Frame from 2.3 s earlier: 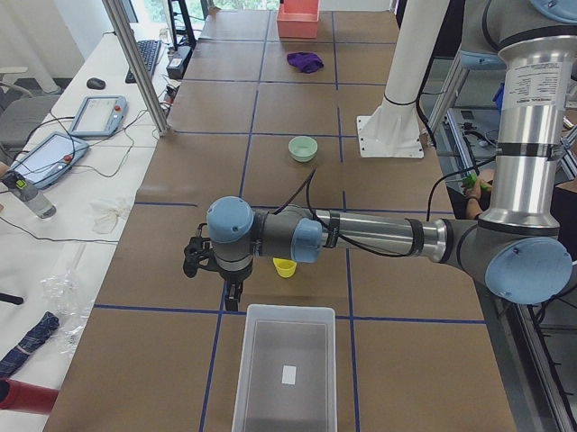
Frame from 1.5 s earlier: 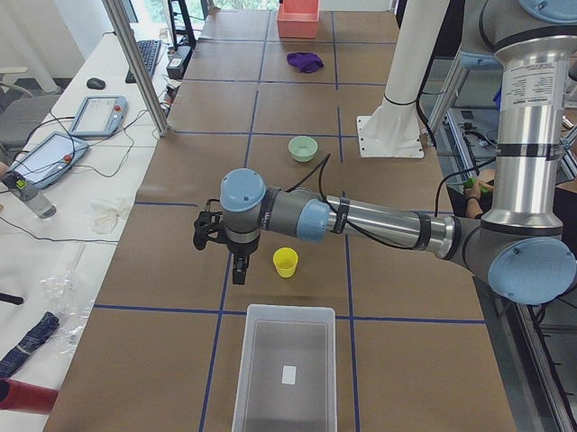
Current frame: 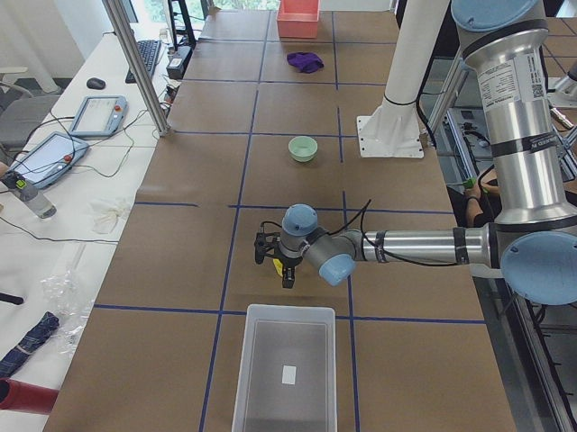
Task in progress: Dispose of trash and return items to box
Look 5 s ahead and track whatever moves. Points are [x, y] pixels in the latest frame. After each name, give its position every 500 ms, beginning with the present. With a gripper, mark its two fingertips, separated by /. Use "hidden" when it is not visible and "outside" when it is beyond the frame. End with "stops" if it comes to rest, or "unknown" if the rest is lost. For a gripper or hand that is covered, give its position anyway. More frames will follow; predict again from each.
yellow cup: [285, 263] [285, 263] [285, 263] [280, 262] [269, 261] [259, 260] [250, 265] [242, 278] [240, 292] [239, 307] [249, 318]
purple cloth: [306, 62] [306, 62] [306, 62] [306, 62] [306, 62] [306, 62] [306, 62] [306, 62] [306, 62] [306, 62] [303, 51]
robot's left gripper: [285, 283]/[286, 258] [288, 282]/[289, 261] [288, 274]/[288, 271] [288, 265]/[288, 264] [276, 262]/[276, 261] [256, 263]/[257, 262] [242, 273]/[243, 272] [237, 285]/[238, 284] [230, 300]/[230, 299] [233, 317]/[234, 316] [241, 337]/[242, 336]
robot's right gripper: [280, 1]/outside [280, 1]/outside [280, 1]/outside [280, 2]/outside [282, 12]/[284, 7] [283, 29]/[285, 24] [292, 50]/[291, 44] [300, 62]/[297, 55] [303, 64]/[301, 58] [305, 59]/[305, 58] [303, 45]/[303, 45]

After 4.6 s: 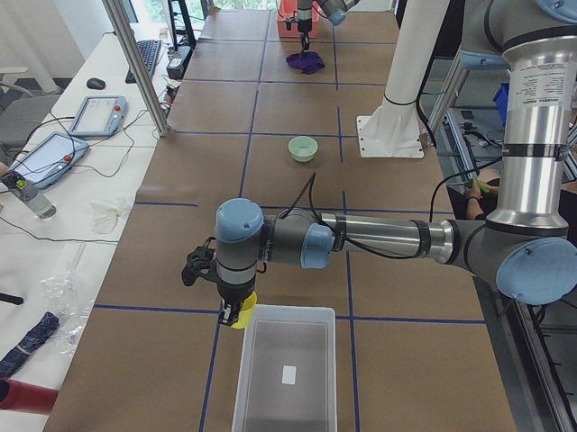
yellow cup: [239, 309] [250, 319] [263, 326] [277, 328] [286, 330] stops
purple cloth: [306, 62] [302, 49] [298, 36] [293, 24] [290, 16] [289, 13] [289, 13] [289, 8] [289, 4] [293, 3] [297, 3]
robot's left gripper: [234, 319]/[235, 318] [243, 338]/[243, 337] [265, 336]/[266, 334] [279, 336]/[280, 335] [284, 342]/[284, 340] [280, 345]/[284, 331] [259, 328]/[272, 299] [241, 284]/[253, 256] [246, 224]/[251, 198] [265, 183]/[265, 159] [281, 174]/[280, 152]
robot's right gripper: [305, 58]/[305, 57] [302, 43]/[302, 43] [299, 26]/[299, 26] [293, 12]/[293, 11] [291, 2]/[291, 1] outside outside outside outside outside outside

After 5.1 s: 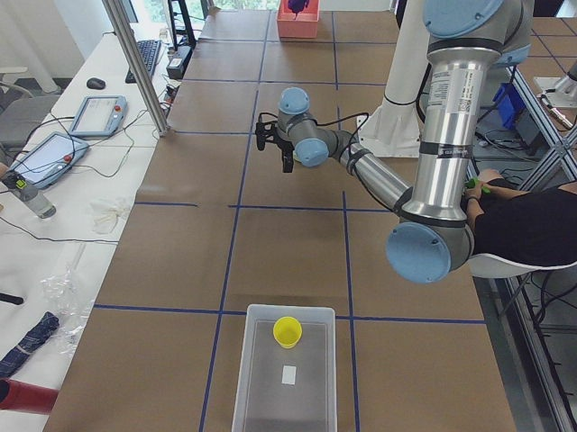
pale green bowl: [303, 149] [303, 149] [303, 148] [306, 146] [308, 144] [294, 137] [276, 129] [258, 140] [240, 180] [223, 243] [231, 294]
purple cloth: [298, 3] [299, 10] [300, 17] stops
robot's left gripper: [285, 172]/[284, 150] [298, 162]/[294, 142] [307, 163]/[302, 146] [312, 165]/[308, 152] [312, 158]/[311, 156] [301, 144]/[301, 144] [279, 142]/[279, 142] [257, 150]/[257, 150] [236, 181]/[236, 181] [211, 254]/[211, 253] [235, 328]/[235, 326]
robot's right gripper: outside outside outside outside outside outside [285, 3]/outside stops

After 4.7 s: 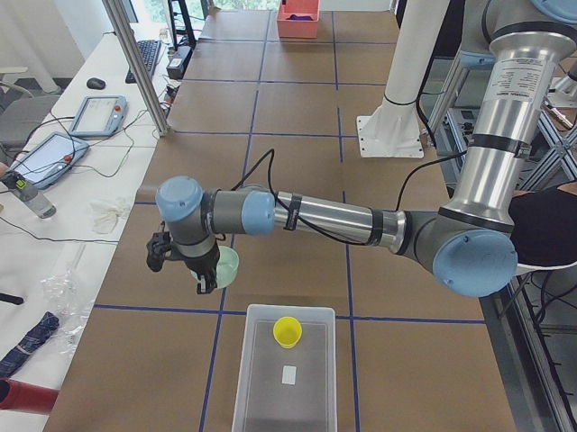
pale green bowl: [216, 267] [241, 312] [266, 356] [279, 381] [280, 388] [282, 395] stops
robot's left gripper: [215, 287]/[215, 286] [252, 349]/[252, 348] [274, 392]/[274, 390] [278, 404]/[278, 393] [264, 401]/[267, 364] [239, 357]/[246, 321] [239, 319]/[246, 286] stops

